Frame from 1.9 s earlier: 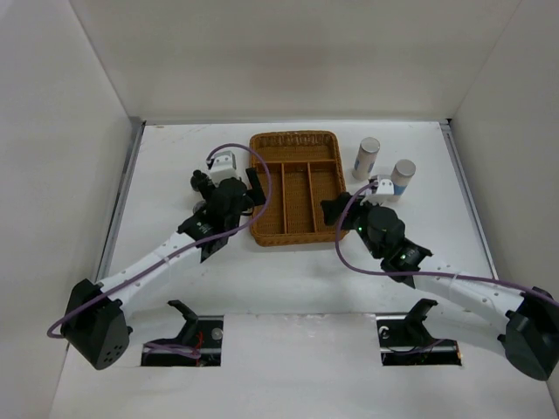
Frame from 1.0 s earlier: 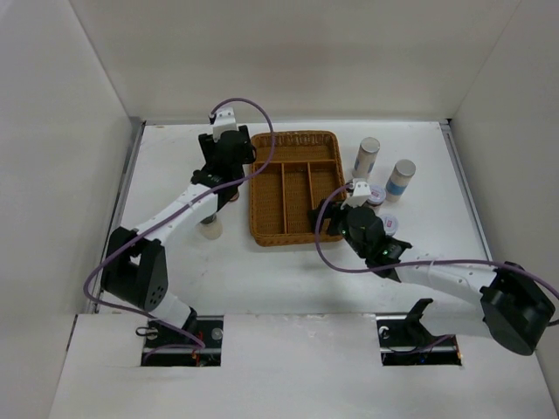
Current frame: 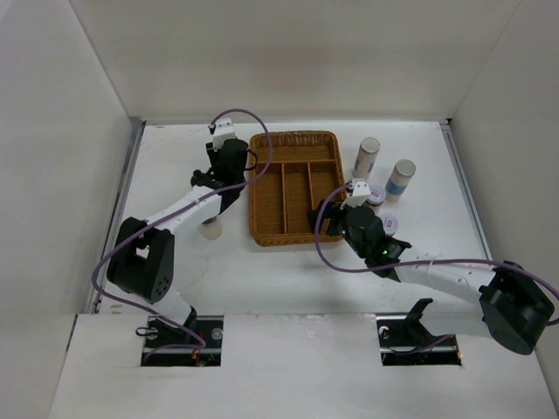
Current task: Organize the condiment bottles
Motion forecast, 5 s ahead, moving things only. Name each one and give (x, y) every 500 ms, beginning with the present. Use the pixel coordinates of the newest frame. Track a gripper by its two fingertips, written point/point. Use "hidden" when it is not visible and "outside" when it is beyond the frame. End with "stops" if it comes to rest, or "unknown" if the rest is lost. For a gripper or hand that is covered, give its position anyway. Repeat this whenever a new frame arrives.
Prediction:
red sauce bottle with yellow cap: hidden (239, 140) (263, 133) hidden hidden (269, 137) stops
tall white shaker with silver lid: (366, 159) (366, 159) (366, 159) (366, 159) (366, 159) (366, 159) (366, 159) (345, 143) (319, 133) (317, 141) (316, 142)
robot's left gripper: (220, 159)/(230, 157) (225, 112)/(235, 110) (255, 108)/(265, 107) (265, 118)/(275, 118) (255, 121)/(283, 119) (223, 123)/(258, 115) (197, 188)/(228, 175) (188, 191)/(217, 175) (176, 185)/(204, 167) (180, 179)/(205, 164) (190, 181)/(205, 172)
robot's right gripper: (307, 212)/(331, 209) (307, 212)/(331, 209) (309, 209)/(333, 206) (313, 205)/(338, 203) (334, 191)/(346, 192) (354, 134)/(382, 144) (361, 146)/(382, 150) (343, 130)/(363, 131) (315, 120)/(335, 120) (308, 134)/(334, 135) (310, 125)/(340, 127)

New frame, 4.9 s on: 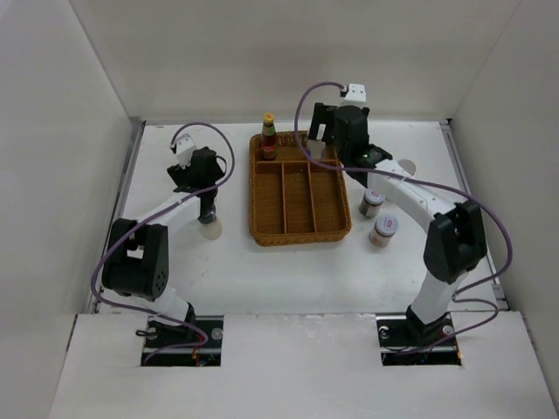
dark spice jar with white lid: (372, 201) (372, 201) (372, 201) (372, 201) hidden hidden hidden hidden (296, 175) stops
grinder bottle with grey cap: (208, 219) (208, 219) (208, 219) (208, 219) (208, 219) hidden hidden hidden hidden hidden (288, 201)
robot's left gripper: (188, 181)/(208, 170) (183, 175)/(199, 166) (239, 146)/(258, 141) (260, 174)/(277, 173) (247, 176)/(278, 172) (209, 167)/(243, 156) (176, 208)/(208, 193) (182, 213)/(215, 201) (193, 213)/(223, 203) (198, 211)/(217, 204) (244, 174)/(268, 173)
robot's right gripper: (313, 123)/(343, 125) (290, 167)/(305, 164) (335, 174)/(361, 178) (358, 188)/(386, 196) (360, 189)/(386, 197) (366, 186)/(387, 191) (301, 165)/(322, 165) (287, 164)/(306, 162) (285, 163)/(311, 160) (305, 140)/(334, 142) (373, 177)/(378, 179)

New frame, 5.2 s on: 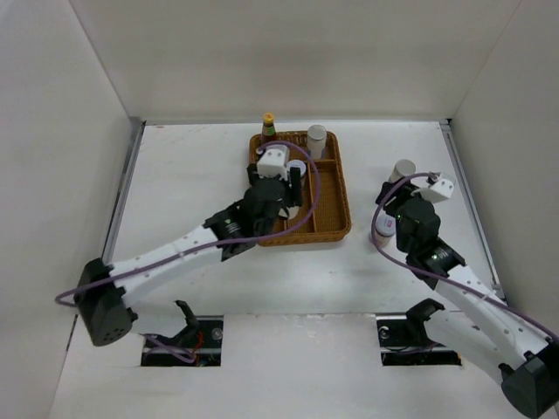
tall white shaker with blue band: (399, 180) (399, 180) (399, 180) (399, 180) (399, 180) (399, 180) (399, 180) (399, 180) (376, 187) (335, 202) (328, 206)
light spice jar with white lid: (383, 230) (383, 230) (383, 230) (369, 217) (332, 181) (322, 175) stops
robot's left gripper: (275, 176)/(297, 179) (290, 185)/(310, 189) (285, 195)/(316, 202) (249, 178)/(283, 178) (207, 206)/(238, 196) (199, 210)/(228, 198) (201, 210)/(230, 198) (206, 208)/(235, 197) (211, 203)/(239, 191) (197, 207)/(223, 189) (198, 214)/(223, 196)
robot's right gripper: (384, 182)/(402, 191) (382, 204)/(410, 218) (376, 216)/(399, 226) (379, 213)/(400, 222) (327, 160)/(347, 164) (311, 165)/(335, 167) (386, 126)/(414, 140) (396, 161)/(415, 169) (375, 167)/(396, 173) (327, 184)/(348, 184) (319, 186)/(349, 185)

